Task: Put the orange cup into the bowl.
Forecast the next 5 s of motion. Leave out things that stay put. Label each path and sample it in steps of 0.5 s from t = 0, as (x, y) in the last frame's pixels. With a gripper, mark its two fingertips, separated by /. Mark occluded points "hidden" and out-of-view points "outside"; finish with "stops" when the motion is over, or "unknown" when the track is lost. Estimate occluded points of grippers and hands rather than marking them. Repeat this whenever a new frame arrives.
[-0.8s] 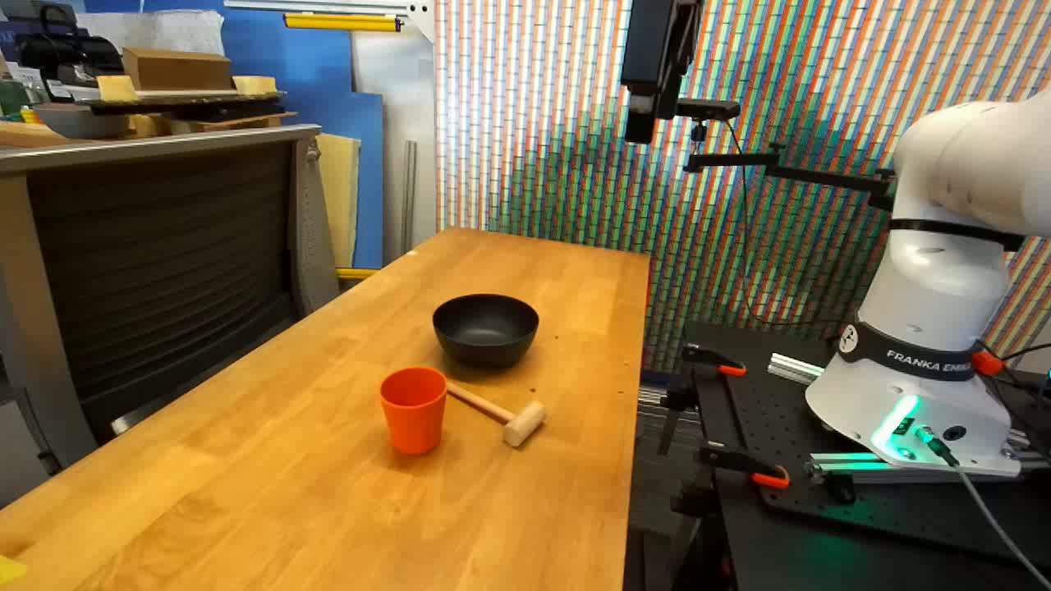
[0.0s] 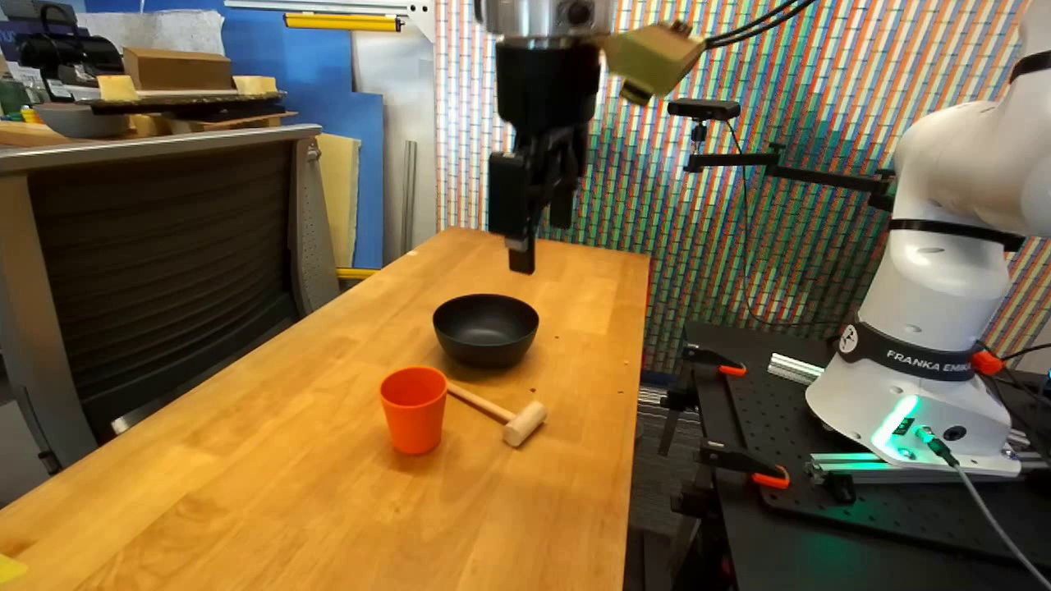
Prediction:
orange cup: (414, 410) (414, 410) (416, 410) (428, 411) (425, 415) (422, 419) (417, 424) (410, 430) (402, 435) (419, 435) (425, 442)
gripper: (557, 226)/(523, 267) (502, 302)/(467, 353) (464, 344)/(431, 390) (457, 364)/(446, 379) (455, 379)/(454, 379) (450, 385)/(448, 387) (431, 359)/(405, 395) (439, 351)/(397, 405) (459, 355)/(415, 399) (477, 388)/(445, 427) (468, 417)/(459, 429)

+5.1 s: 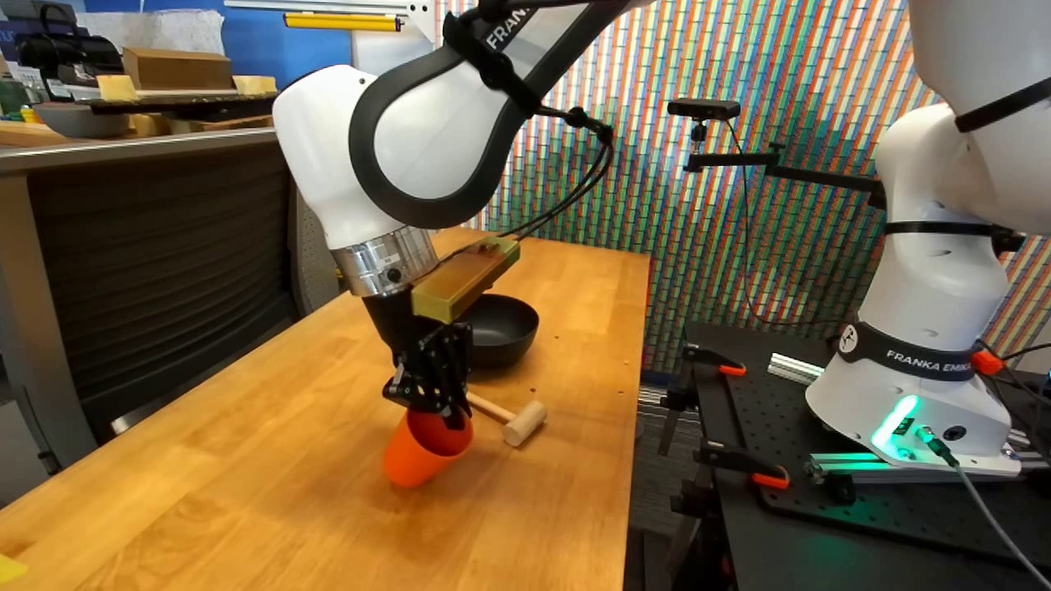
orange cup: (425, 443) (418, 383) (461, 250) (504, 280) (479, 315) (476, 319) (478, 322) (488, 323) (496, 323) stops
gripper: (464, 417)/(458, 426) (442, 357)/(439, 361) (489, 239)/(485, 242) (535, 270)/(531, 272) (509, 311)/(505, 312) (493, 317)/(487, 318) (512, 325)/(475, 333) (518, 296)/(465, 318) (525, 249)/(476, 274) (534, 275)/(493, 306) (518, 286)/(478, 321)

